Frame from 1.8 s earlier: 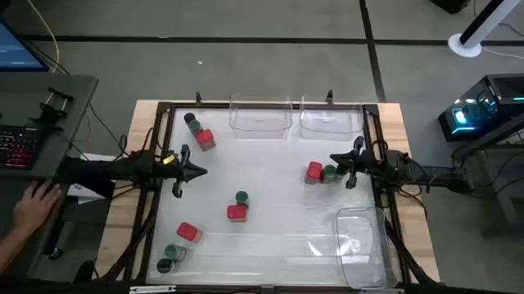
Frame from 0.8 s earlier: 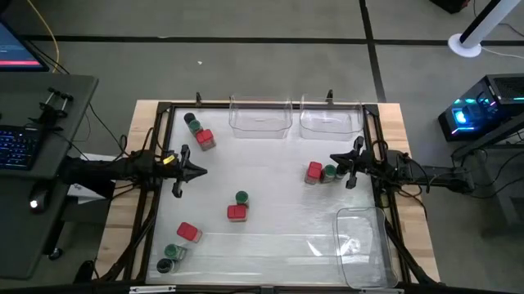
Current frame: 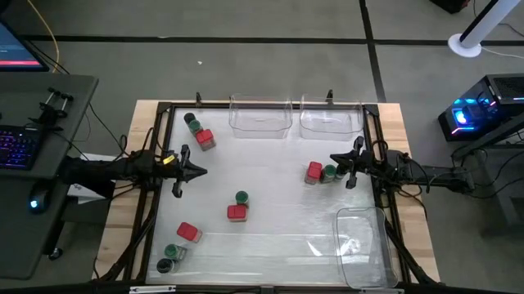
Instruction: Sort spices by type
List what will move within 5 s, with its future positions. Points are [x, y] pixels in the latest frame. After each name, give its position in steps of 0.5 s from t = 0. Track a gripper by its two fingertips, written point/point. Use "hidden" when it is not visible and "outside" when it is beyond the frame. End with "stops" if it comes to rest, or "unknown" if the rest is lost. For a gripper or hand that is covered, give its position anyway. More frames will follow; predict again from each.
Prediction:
black-capped spice jar: [341, 172] [341, 172] [341, 172] [341, 172] [341, 172] [341, 172] hidden hidden hidden hidden [344, 129]
robot's right gripper: [329, 156]/[329, 156] [329, 156]/[329, 156] [329, 156]/[330, 155] [358, 118]/[358, 118] [334, 128]/[341, 121] [344, 166]/[351, 153] [343, 174]/[344, 159] [343, 176]/[343, 162] [340, 177]/[340, 164] [351, 161]/[353, 150] [342, 117]/[350, 111]

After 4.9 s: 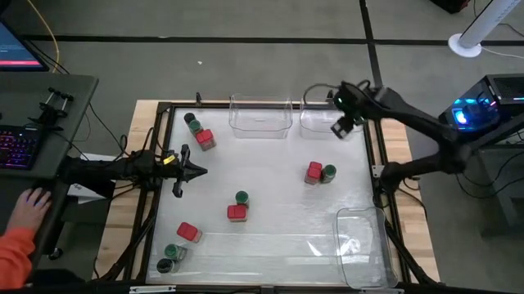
black-capped spice jar: [345, 131] [342, 121] [341, 114] hidden hidden hidden hidden hidden hidden [341, 114] hidden
robot's left gripper: [207, 172]/[207, 172] [207, 172]/[207, 172] [207, 172]/[207, 172] [207, 172]/[207, 172] [207, 167]/[207, 167] [194, 131]/[194, 131] [194, 127]/[194, 127] [197, 204]/[197, 204] [161, 276]/[161, 276] [163, 276]/[163, 276] [158, 264]/[158, 264]
robot's right gripper: [344, 122]/[352, 115] [336, 113]/[348, 107] [339, 103]/[351, 97] [304, 136]/[310, 127] [298, 158]/[304, 148] [288, 147]/[296, 138] [289, 144]/[295, 134] [290, 144]/[294, 132] [290, 137]/[296, 125] [289, 135]/[293, 123] [286, 151]/[291, 140]

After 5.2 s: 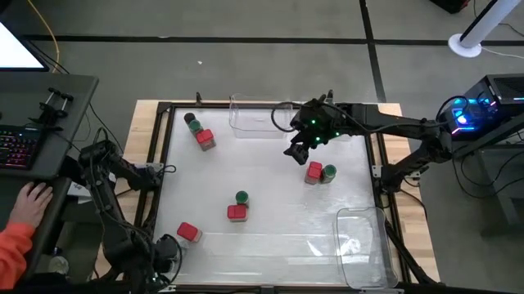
robot's left gripper: [158, 267]/[158, 267] [162, 269]/[162, 269] [163, 273]/[163, 273] [170, 273]/[170, 273] [177, 269]/[177, 269] [162, 264]/[161, 266] [163, 237]/[157, 255] [166, 234]/[157, 251] [167, 231]/[158, 248] stops

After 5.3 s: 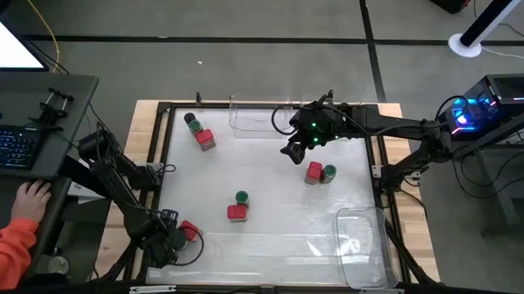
green-capped spice jar: [178, 241] [178, 241] hidden hidden [183, 229] stops
red-lidded spice container: [190, 231] [190, 231] [194, 226] [197, 223] stops
robot's left gripper: [170, 235]/[164, 252] [168, 234]/[169, 251] [171, 225]/[178, 240] [184, 215]/[190, 230] [173, 222]/[176, 238] [164, 241]/[156, 259] [171, 238]/[162, 254] [165, 232]/[159, 249] [164, 233]/[157, 251] [165, 234]/[158, 251] [166, 237]/[161, 250]

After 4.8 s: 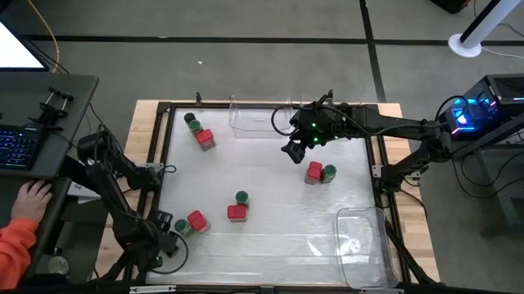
black-capped spice jar: hidden hidden [177, 212] [199, 188] [236, 149] [257, 123] [258, 119] stops
robot's left gripper: [165, 236]/[159, 250] [164, 238]/[161, 248] [158, 239]/[156, 246] [206, 166]/[208, 172] [248, 133]/[251, 138] [255, 119]/[257, 125] stops
robot's right gripper: [282, 149]/[289, 139] [282, 149]/[290, 139] [279, 147]/[287, 137] [261, 134]/[264, 123] [273, 113]/[275, 99] [274, 118]/[276, 105] [267, 110]/[271, 96] [272, 121]/[277, 101] [267, 119]/[273, 102] [260, 126]/[266, 105] [260, 120]/[264, 108]

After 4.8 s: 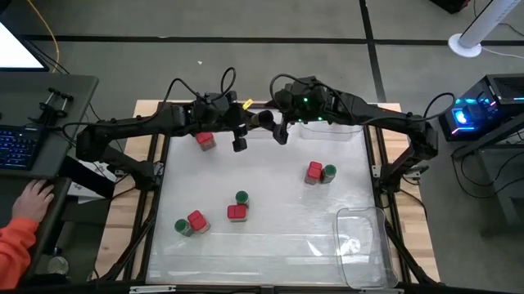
black-capped spice jar: [260, 119] [260, 118] [289, 108] [325, 112] [341, 117] [340, 120] [338, 123] hidden [338, 124] stops
robot's left gripper: [258, 116]/[259, 123] [257, 114]/[259, 123] [230, 107]/[237, 123] [227, 123]/[235, 133] [227, 116]/[236, 126] [229, 125]/[236, 135] [228, 120]/[236, 130] [225, 126]/[232, 137] [235, 130]/[241, 142] [232, 133]/[238, 144] [231, 134]/[237, 145]
robot's right gripper: [259, 123]/[265, 106] [261, 118]/[264, 107] [282, 109]/[286, 99] [337, 109]/[346, 104] [342, 115]/[352, 112] [337, 115]/[348, 111] [337, 101]/[349, 97] [314, 115]/[321, 112] [326, 168]/[329, 155] [328, 172]/[328, 159] [330, 178]/[328, 165]

